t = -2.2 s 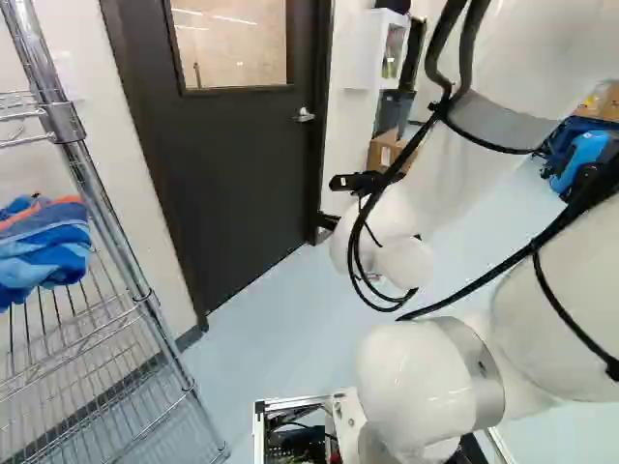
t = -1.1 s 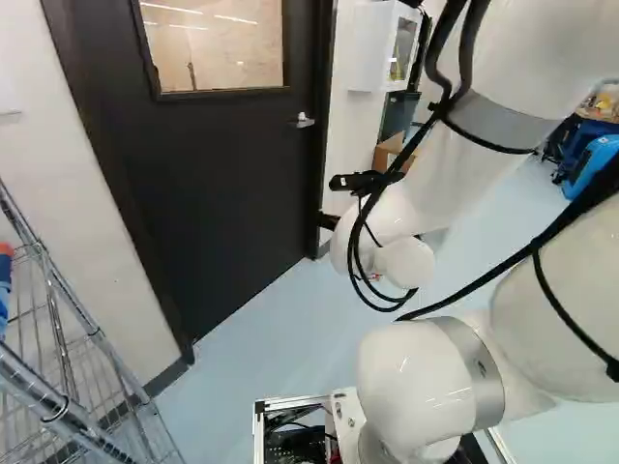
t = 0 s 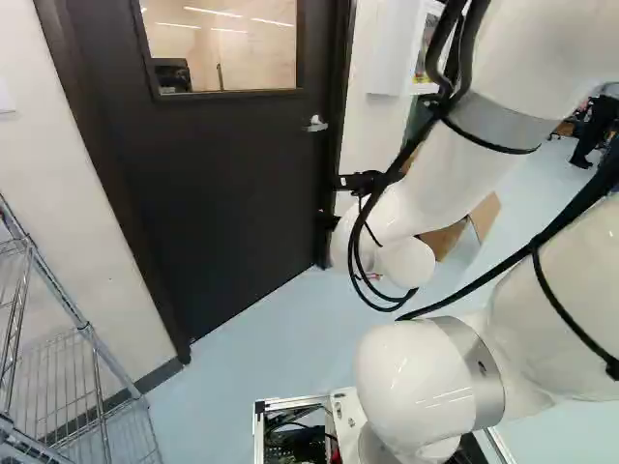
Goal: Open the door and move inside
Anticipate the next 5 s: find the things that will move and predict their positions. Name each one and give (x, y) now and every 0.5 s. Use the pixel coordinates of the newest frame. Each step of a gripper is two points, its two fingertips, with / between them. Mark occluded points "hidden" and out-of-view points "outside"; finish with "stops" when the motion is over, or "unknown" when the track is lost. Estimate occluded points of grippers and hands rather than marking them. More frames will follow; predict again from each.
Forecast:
dark door with window: (212, 143) (226, 143) (241, 143) (237, 145) (229, 148) (221, 151) stops
robot's right gripper: (320, 210)/(362, 208) (320, 210)/(362, 208) (320, 210)/(362, 208) (320, 210)/(362, 208) (320, 210)/(362, 208) (320, 210)/(362, 208) (320, 210)/(362, 208) (320, 204)/(362, 202) (320, 190)/(362, 188) (319, 176)/(362, 175) (319, 162)/(361, 161)

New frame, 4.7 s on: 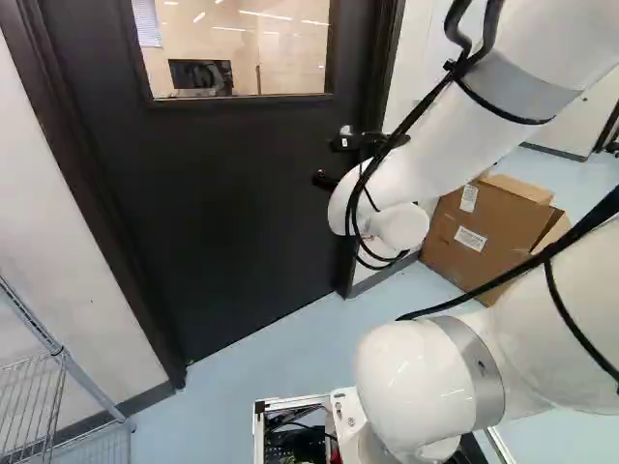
robot's right gripper: (319, 171)/(362, 170) (318, 156)/(360, 155) (317, 140)/(358, 140) (313, 128)/(353, 128) (309, 127)/(347, 127) (307, 126)/(344, 126) (309, 131)/(343, 132) (308, 141)/(342, 141) (308, 151)/(341, 150) (308, 160)/(340, 159) (309, 164)/(341, 164)

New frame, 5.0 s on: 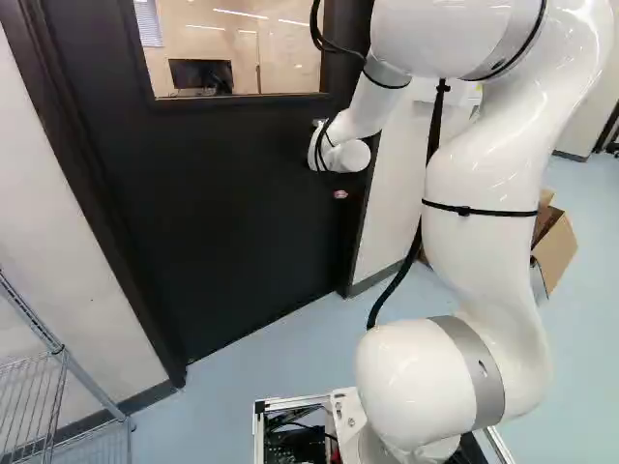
dark door with window: (216, 153) (215, 153) (213, 152) (209, 151) (204, 150) (200, 149) (195, 148) (192, 147) (187, 146) (181, 145) (179, 145)
robot's right gripper: (309, 164)/(341, 164) (312, 168)/(344, 173) (312, 162)/(342, 170) (305, 159)/(334, 167) (295, 156)/(324, 164) (280, 157)/(309, 162) (262, 162)/(292, 161) (247, 169)/(275, 162) (235, 169)/(263, 161) (233, 170)/(261, 162) (240, 173)/(270, 165)

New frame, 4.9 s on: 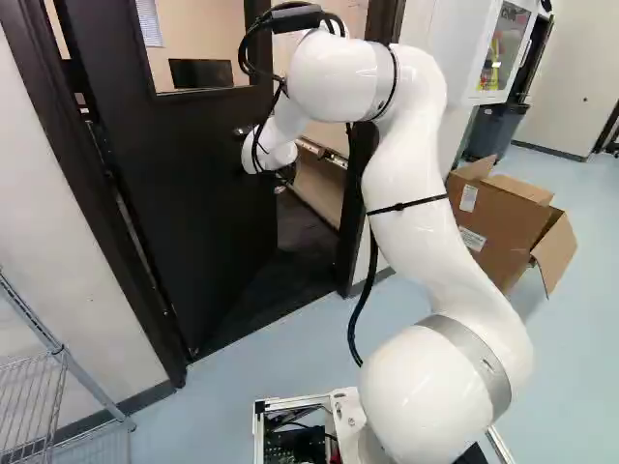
dark door with window: (179, 145) (179, 145) (179, 145) (179, 145) (179, 145) (179, 145) (179, 145) (182, 145) (186, 144) (190, 144) (194, 143)
robot's right gripper: (238, 173)/(268, 165) (247, 175)/(277, 167) (256, 175)/(287, 168) (266, 172)/(298, 166) (277, 167)/(311, 163) (289, 161)/(325, 159) (304, 160)/(341, 160) (314, 163)/(352, 163) stops

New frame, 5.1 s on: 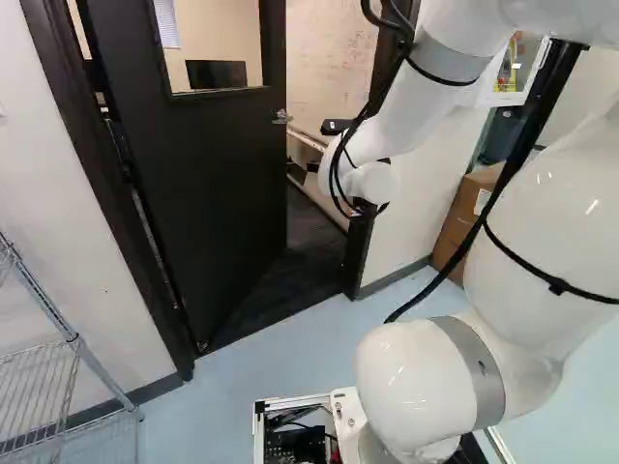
dark door with window: (194, 143) (215, 145) (241, 151) (244, 159) (247, 165) (249, 167) (250, 169) (250, 169) (250, 169) (245, 168) (238, 167)
robot's right gripper: (314, 163)/(352, 163) (314, 163)/(352, 163) (314, 163)/(352, 163) (314, 163)/(352, 163) (314, 163)/(352, 163) (314, 163)/(352, 163) (314, 162)/(351, 162) (314, 162)/(351, 162) (311, 161)/(348, 162) (304, 159)/(341, 161) (294, 158)/(330, 159)

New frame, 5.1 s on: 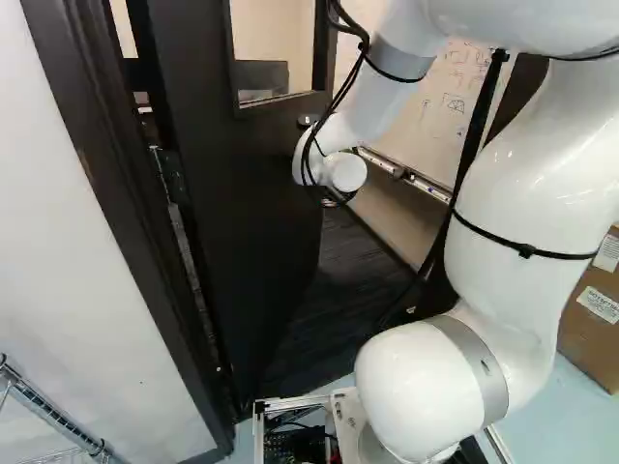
dark door with window: (237, 166) (228, 165) (220, 164) (211, 164) (201, 165) (192, 165) (185, 166) (177, 167) (170, 167) stops
robot's right gripper: (291, 157)/(328, 158) (279, 156)/(315, 156) (267, 155)/(302, 154) (252, 154)/(287, 152) (236, 155)/(271, 151) (220, 156)/(255, 150) (205, 158)/(241, 150) (193, 158)/(229, 150) (193, 158)/(230, 150) (208, 158)/(244, 150) (223, 157)/(258, 150)

